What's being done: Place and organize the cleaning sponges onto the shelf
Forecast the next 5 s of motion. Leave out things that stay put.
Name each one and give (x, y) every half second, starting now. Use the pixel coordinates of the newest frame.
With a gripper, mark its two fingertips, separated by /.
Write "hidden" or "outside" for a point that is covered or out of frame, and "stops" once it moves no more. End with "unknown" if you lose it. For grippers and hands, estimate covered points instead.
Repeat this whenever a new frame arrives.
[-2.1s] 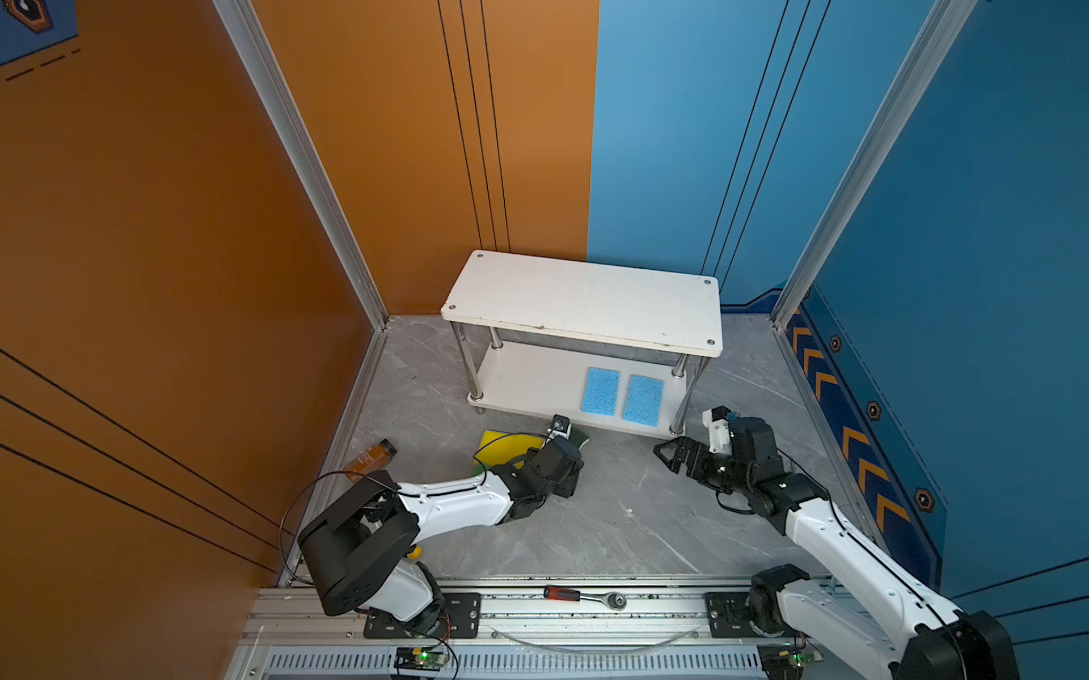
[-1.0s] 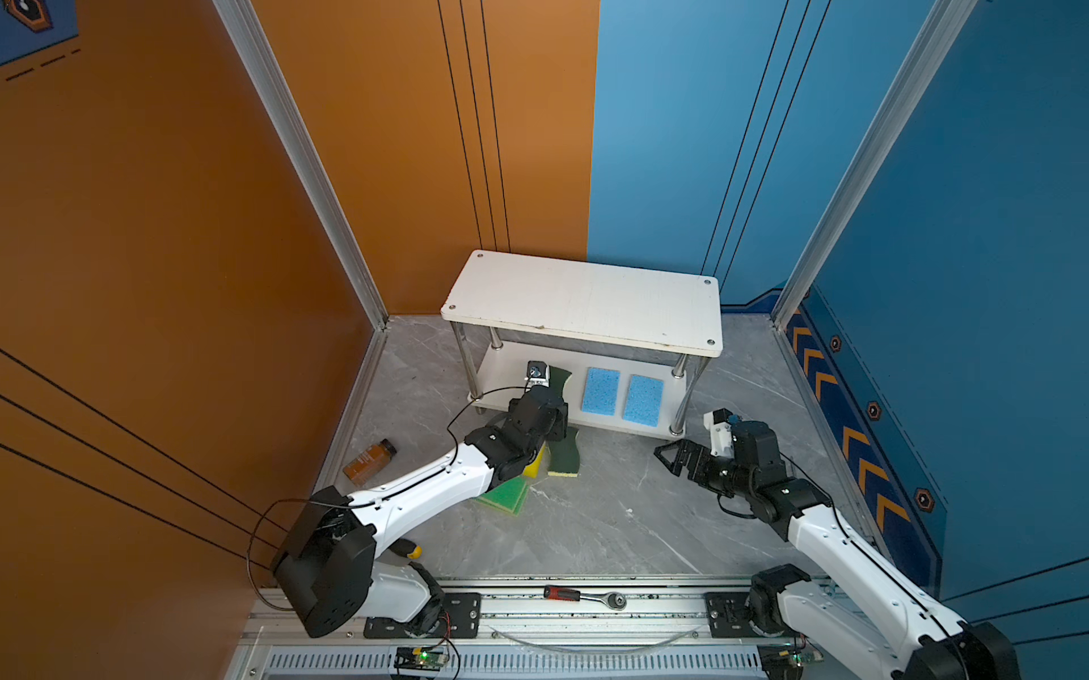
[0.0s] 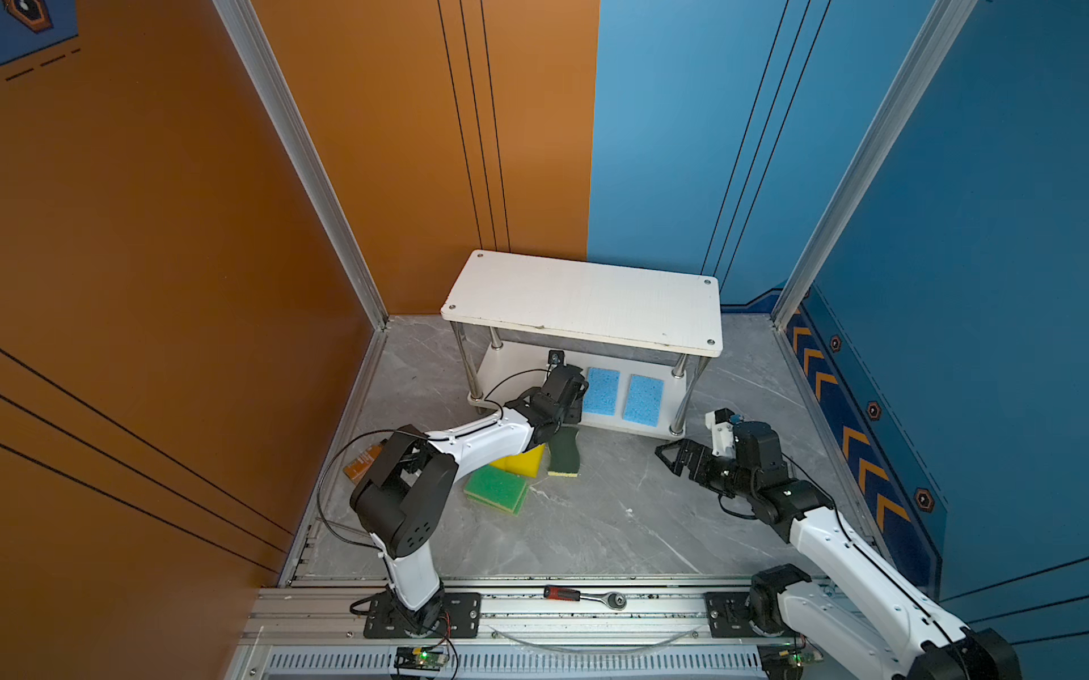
robot's left gripper: (547, 395)/(575, 397) (546, 397)/(573, 397) (546, 392)/(573, 392) (545, 393)/(574, 393) (544, 394)/(576, 394) (541, 394)/(578, 394) (535, 381)/(575, 380) (544, 403)/(588, 406) (550, 441)/(593, 444) (551, 465)/(593, 466) (543, 470)/(585, 469)

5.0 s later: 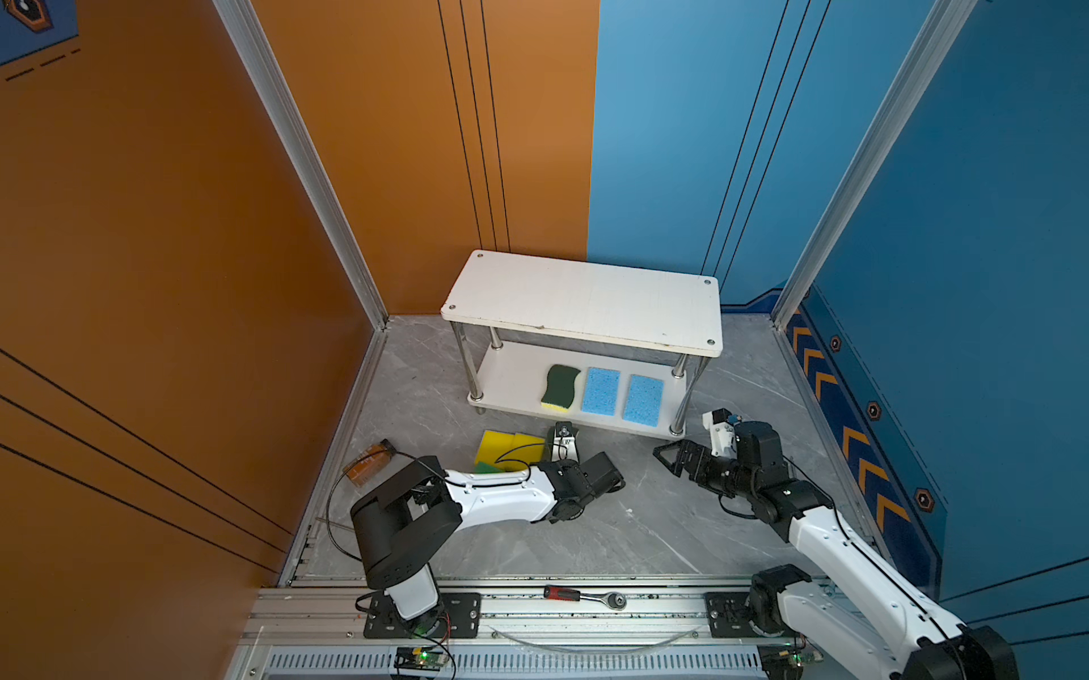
dark green and yellow wavy sponge: (563, 452) (563, 452) (563, 452) (563, 452) (563, 452) (563, 451) (565, 450) (568, 450) (557, 446) (535, 425) (512, 402)
robot's left gripper: (543, 470)/(585, 469) (543, 472)/(584, 470) (548, 468)/(589, 467) (549, 464)/(589, 462) (547, 461)/(587, 460) (554, 461)/(584, 461) (559, 461)/(583, 463) (564, 463)/(586, 467) (550, 459)/(573, 463) (511, 438)/(534, 441) (497, 419)/(520, 421)

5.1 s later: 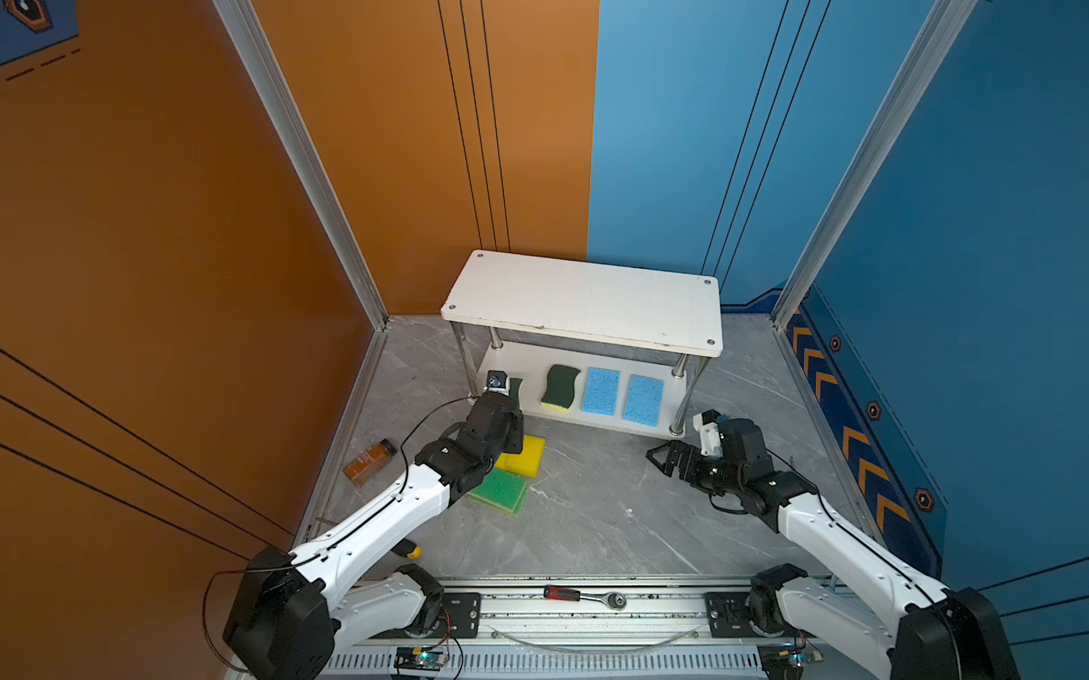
dark green and yellow wavy sponge: (507, 398) (510, 386) (515, 377) (518, 371) (519, 371) (519, 375) (520, 377) stops
robot's left gripper: (496, 416)/(519, 418) (500, 397)/(521, 398) (507, 390)/(527, 393) (509, 383)/(530, 387) (511, 383)/(532, 387) stops

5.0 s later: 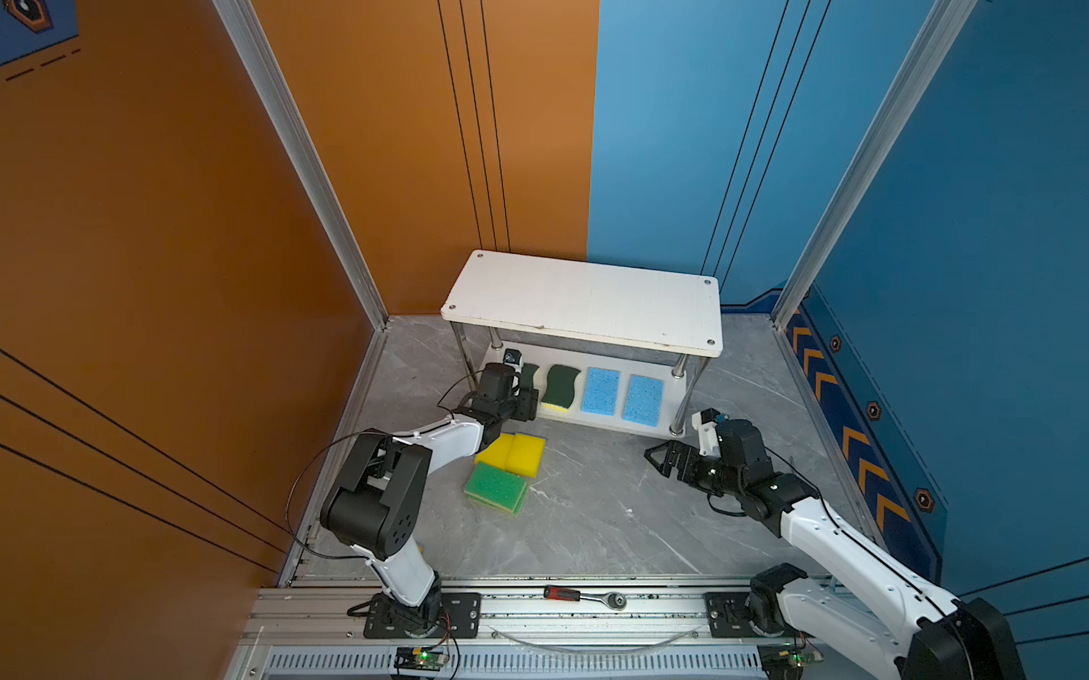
robot's left gripper: (506, 388)/(536, 394) (503, 385)/(538, 391) (503, 381)/(539, 387) (503, 383)/(542, 391) (496, 405)/(538, 409) (475, 456)/(517, 448) (463, 482)/(505, 467) (462, 496)/(503, 480) (462, 508)/(502, 490) stops
robot's right gripper: (647, 454)/(678, 467) (648, 454)/(678, 466) (648, 453)/(678, 466) (648, 453)/(679, 466) (649, 452)/(679, 464) (630, 467)/(663, 473) (584, 477)/(618, 468) (536, 478)/(572, 458) stops

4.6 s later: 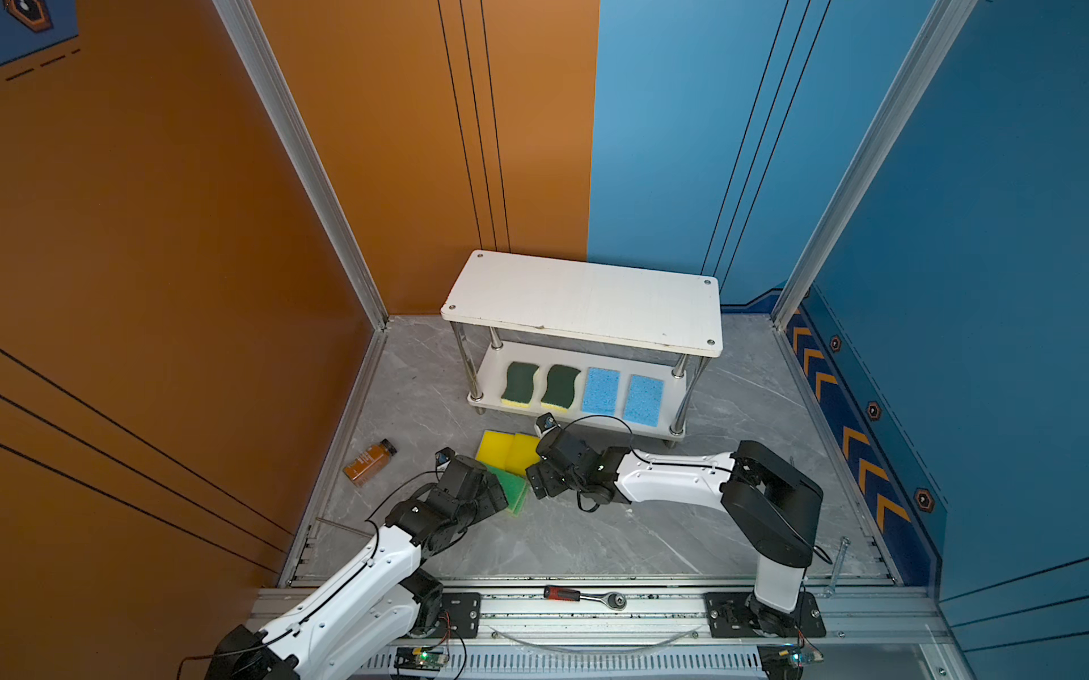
robot's left gripper: (463, 509)/(501, 490) (460, 496)/(499, 476) (447, 493)/(486, 471) stops
robot's right gripper: (530, 474)/(566, 454) (531, 482)/(565, 457) (517, 496)/(547, 465) (501, 505)/(529, 473) (497, 508)/(523, 474) (493, 507)/(519, 474) (494, 508)/(518, 476) (495, 504)/(516, 477) (497, 502)/(515, 479) (504, 495)/(517, 479) (502, 487)/(515, 470)

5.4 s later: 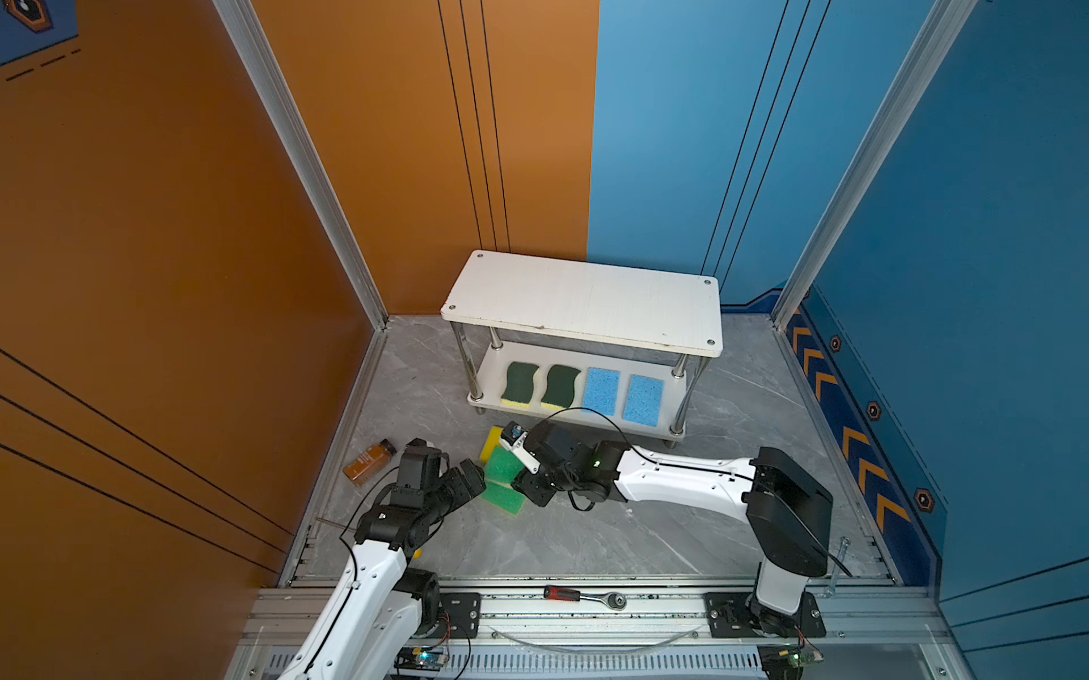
bright green sponge: (509, 467) (534, 439) (561, 377) (643, 321) (696, 291) (686, 287) (687, 280) (689, 286) (688, 295) stops
robot's right gripper: (515, 483)/(529, 466) (544, 457)/(559, 442) (569, 401)/(588, 388) (641, 350)/(665, 345) (685, 315)/(710, 317) (672, 308)/(694, 314) (672, 300)/(693, 309) (673, 307)/(695, 316) (671, 314)/(694, 323) stops

